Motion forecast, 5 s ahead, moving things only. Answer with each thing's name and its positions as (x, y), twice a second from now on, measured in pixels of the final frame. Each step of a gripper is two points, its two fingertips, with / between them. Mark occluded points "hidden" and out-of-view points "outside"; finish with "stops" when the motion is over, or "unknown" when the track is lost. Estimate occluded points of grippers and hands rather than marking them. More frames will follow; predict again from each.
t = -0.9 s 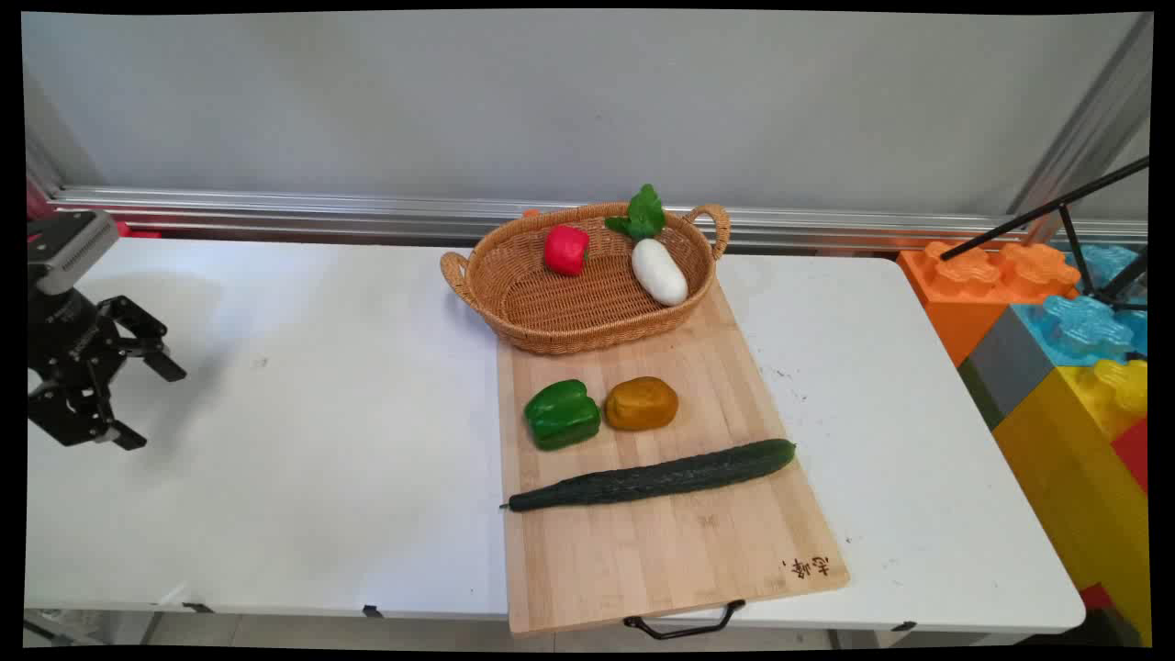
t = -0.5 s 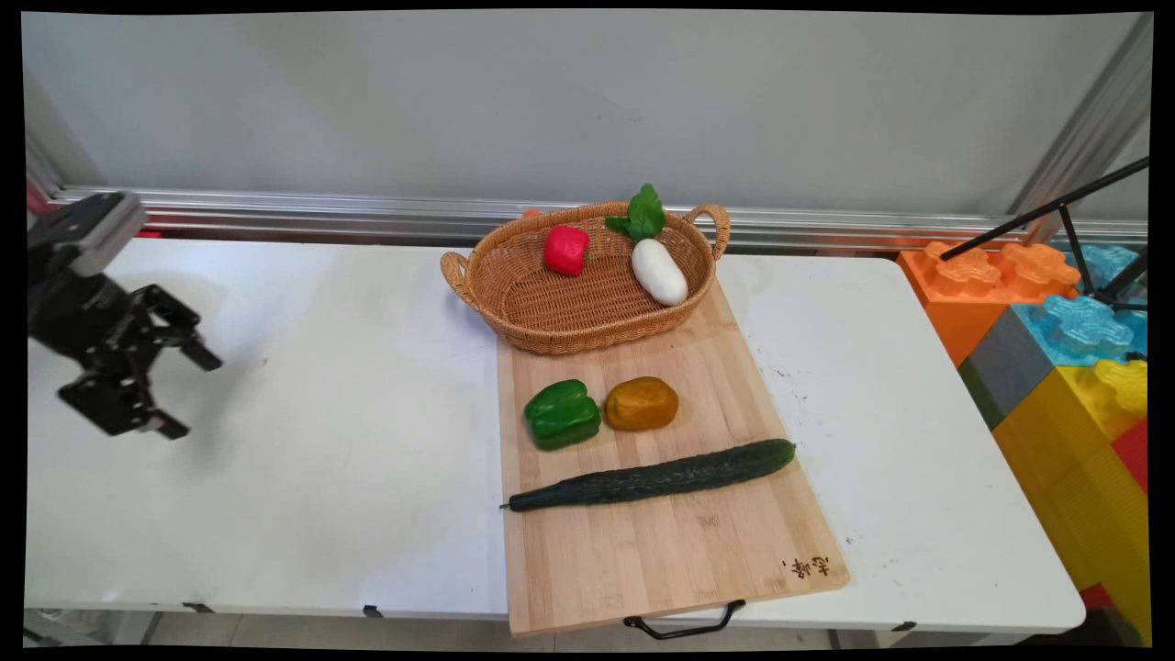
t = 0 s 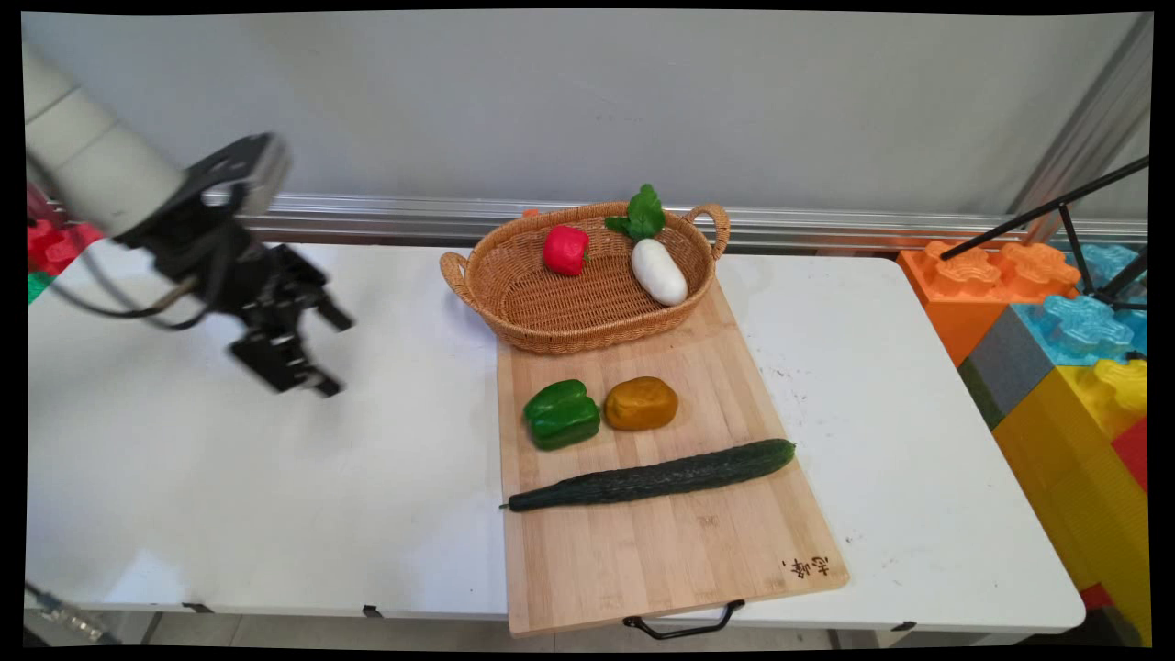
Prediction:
yellow-brown potato: (641, 404) (641, 404) (641, 404) (641, 404) (641, 404) (642, 399) (647, 373) (649, 340) (635, 275) (626, 239) (624, 237)
black robot gripper: (336, 387)/(349, 323) (459, 377)/(460, 315) (582, 367)/(571, 306) (632, 399)/(617, 342) (648, 422)/(634, 367) (653, 416)/(642, 372) (658, 386)/(647, 348) (660, 348)/(650, 316) (648, 282)/(639, 254) (639, 244)/(632, 219) (637, 241)/(630, 217)

